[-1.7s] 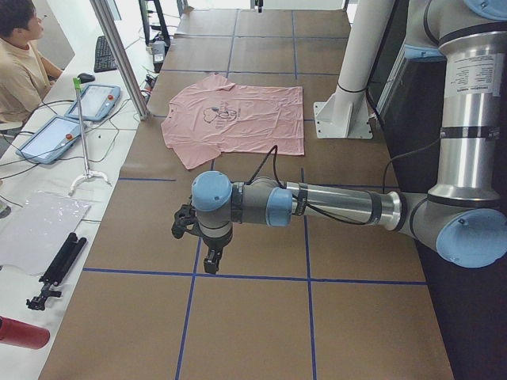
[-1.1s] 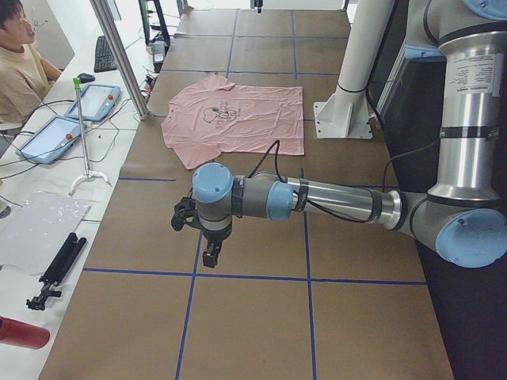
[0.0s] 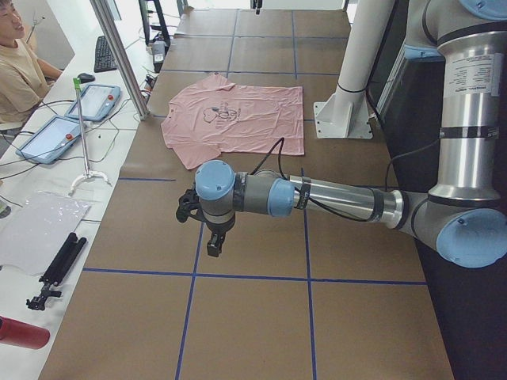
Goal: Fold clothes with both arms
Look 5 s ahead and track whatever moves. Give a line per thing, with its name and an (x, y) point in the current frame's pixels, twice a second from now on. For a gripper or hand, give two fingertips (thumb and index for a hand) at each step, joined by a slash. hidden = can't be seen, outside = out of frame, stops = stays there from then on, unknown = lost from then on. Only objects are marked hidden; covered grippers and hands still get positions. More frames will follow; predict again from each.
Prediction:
human hand on the left: (31, 33)/(32, 27) (32, 36)/(33, 29) (33, 38)/(34, 31) (32, 38)/(35, 30) (31, 37)/(37, 30) (40, 59)/(47, 54) (50, 79)/(59, 77) (53, 72)/(60, 74) (51, 70)/(59, 73) stops
robot's left gripper: (219, 250)/(228, 224) (220, 250)/(230, 223) (221, 242)/(232, 216) (222, 240)/(233, 214) (225, 240)/(235, 213) (225, 239)/(235, 213) (225, 239)/(235, 213) (226, 240)/(236, 213) (228, 239)/(238, 212) (225, 230)/(236, 204) (205, 217)/(216, 194)
robot's right gripper: (256, 19)/(253, 14) (232, 42)/(232, 37) (211, 67)/(216, 61) (212, 77)/(217, 71) (213, 77)/(218, 72) (214, 77)/(218, 73) (215, 76)/(216, 76) (211, 80)/(211, 80) (209, 91)/(209, 91) (207, 93)/(210, 90) (213, 83)/(218, 76)

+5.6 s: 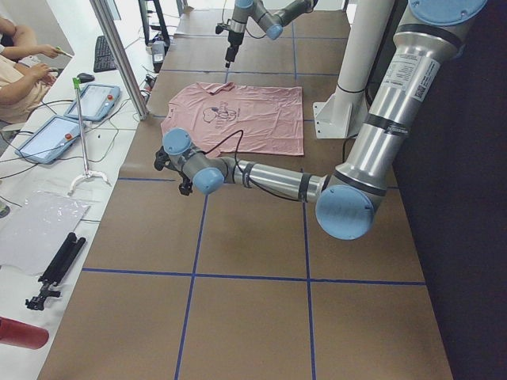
robot's left gripper: (190, 182)/(197, 163) (194, 168)/(199, 152) (193, 172)/(196, 158) (189, 174)/(193, 162) (189, 171)/(191, 163) (188, 157)/(188, 156) (196, 134)/(196, 134) (192, 131)/(192, 131) (199, 126)/(199, 120) (229, 123)/(229, 108) (240, 127)/(239, 111)
robot's right gripper: (230, 67)/(235, 62) (233, 66)/(238, 61) (234, 67)/(238, 61) (234, 67)/(238, 61) (233, 67)/(238, 61) (233, 67)/(238, 61) (233, 67)/(237, 61) (232, 67)/(237, 61) (237, 72)/(241, 66) (262, 87)/(269, 83) (289, 91)/(297, 86)

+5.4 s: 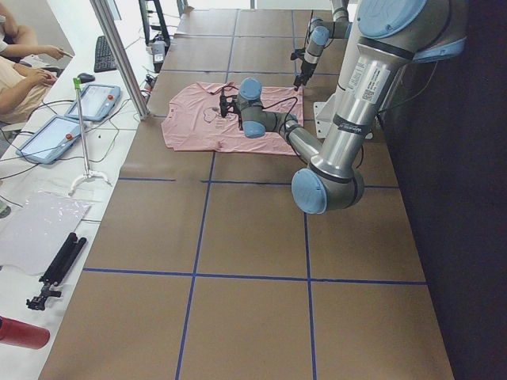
human hand on the right: (60, 50)/(64, 55) (60, 48)/(64, 52) (57, 46)/(62, 51) (55, 45)/(60, 50) (54, 44)/(59, 49) (55, 44)/(60, 49) (51, 44)/(55, 49) (44, 44)/(48, 49) (36, 42)/(41, 47) (27, 37)/(33, 41) (23, 40)/(29, 43)
robot's left gripper: (240, 127)/(239, 111) (240, 127)/(239, 111) (243, 130)/(241, 113) (267, 128)/(261, 113) (295, 144)/(288, 132) (303, 154)/(296, 142) (304, 157)/(297, 146) (304, 158)/(298, 147) (305, 158)/(298, 149) (302, 153)/(301, 153) (310, 142)/(310, 141)
robot's right gripper: (296, 92)/(303, 86) (296, 91)/(303, 87) (300, 89)/(300, 89) (298, 85)/(298, 85) (298, 83)/(298, 83) (298, 83)/(298, 83) (298, 83)/(298, 83) (298, 83)/(298, 83) (298, 83)/(298, 83) (298, 83)/(298, 83) (302, 78)/(302, 78)

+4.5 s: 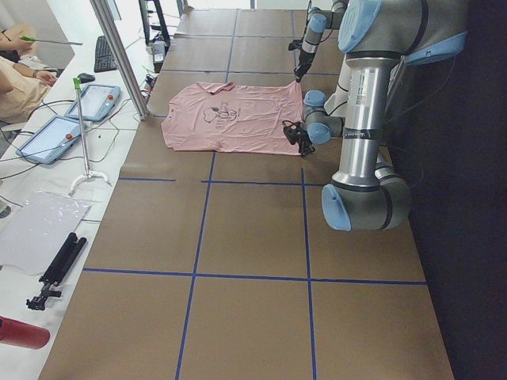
pink printed T-shirt: (234, 119) (238, 118) (242, 117) (231, 117) (221, 117) (216, 118) stops
human hand on the right: (27, 37)/(33, 41) (23, 40)/(29, 43) (19, 42)/(25, 45) (20, 42)/(27, 45) (21, 42)/(27, 46) (22, 44)/(27, 47) (23, 45)/(29, 49) (24, 47)/(29, 51) (24, 49)/(30, 53) (21, 47)/(26, 50) (18, 45)/(23, 49)
robot's left gripper: (302, 154)/(301, 153) (309, 143)/(309, 143) (316, 130)/(316, 130) (265, 132)/(265, 132) (226, 128)/(226, 127) (204, 124)/(204, 124) (191, 139)/(191, 139) (189, 146)/(189, 145) (189, 146)/(188, 144) (190, 143)/(189, 137) (194, 141)/(193, 135)
robot's right gripper: (298, 83)/(298, 83) (301, 79)/(301, 79) (301, 70)/(301, 70) (265, 71)/(265, 71) (231, 60)/(231, 60) (207, 65)/(207, 64) (197, 76)/(197, 76) (201, 83)/(202, 83) (201, 85)/(201, 84) (199, 84)/(203, 80) (228, 85)/(233, 81)

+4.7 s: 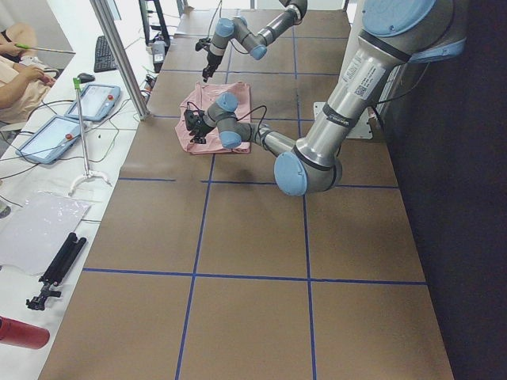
pink printed T-shirt: (214, 119) (214, 119) (214, 119) (214, 119) (214, 119) (219, 115) (228, 109) (249, 105) (269, 101) stops
human hand on the right: (19, 45)/(25, 49) (16, 45)/(22, 49) (13, 46)/(19, 50) (11, 46)/(17, 50) (11, 46)/(16, 50) (11, 46)/(16, 50) (11, 46)/(17, 50) (9, 41)/(15, 47) (7, 37)/(14, 43) stops
robot's left gripper: (193, 142)/(192, 136) (195, 141)/(194, 135) (197, 141)/(196, 135) (199, 141)/(198, 135) (199, 140)/(198, 134) (199, 141)/(198, 134) (199, 141)/(198, 135) (199, 139)/(198, 133) (209, 127)/(207, 119) (238, 131)/(234, 122) (265, 137)/(260, 130)
robot's right gripper: (213, 83)/(218, 79) (237, 87)/(241, 82) (241, 88)/(245, 84) (241, 88)/(245, 84) (243, 89)/(246, 85) (244, 87)/(244, 87) (257, 76)/(257, 76) (287, 73)/(287, 73) (313, 78)/(313, 78) (304, 76)/(308, 73) (287, 71)/(294, 67)

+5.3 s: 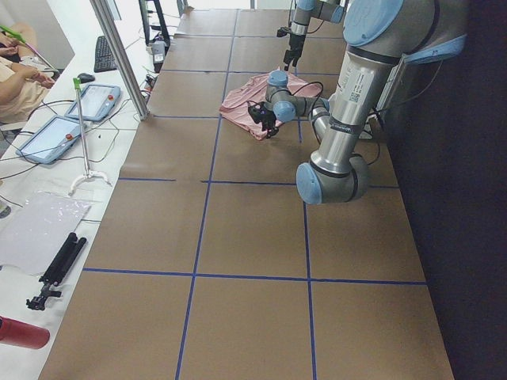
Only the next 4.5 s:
pink printed T-shirt: (269, 103) (269, 103) (265, 105) (255, 113) (244, 120) (234, 125) stops
robot's left gripper: (268, 138)/(264, 131) (264, 138)/(261, 133) (260, 138)/(259, 138) (242, 140)/(242, 140) (197, 139)/(197, 139) (177, 134)/(177, 133) (187, 130)/(187, 128) (189, 131)/(189, 128) stops
robot's right gripper: (286, 72)/(293, 68) (286, 72)/(293, 68) (285, 72)/(293, 68) (285, 72)/(293, 68) (285, 72)/(292, 68) (279, 79)/(287, 75) (273, 101)/(282, 97) (270, 108)/(279, 104) (269, 110)/(278, 106) (270, 110)/(276, 108)

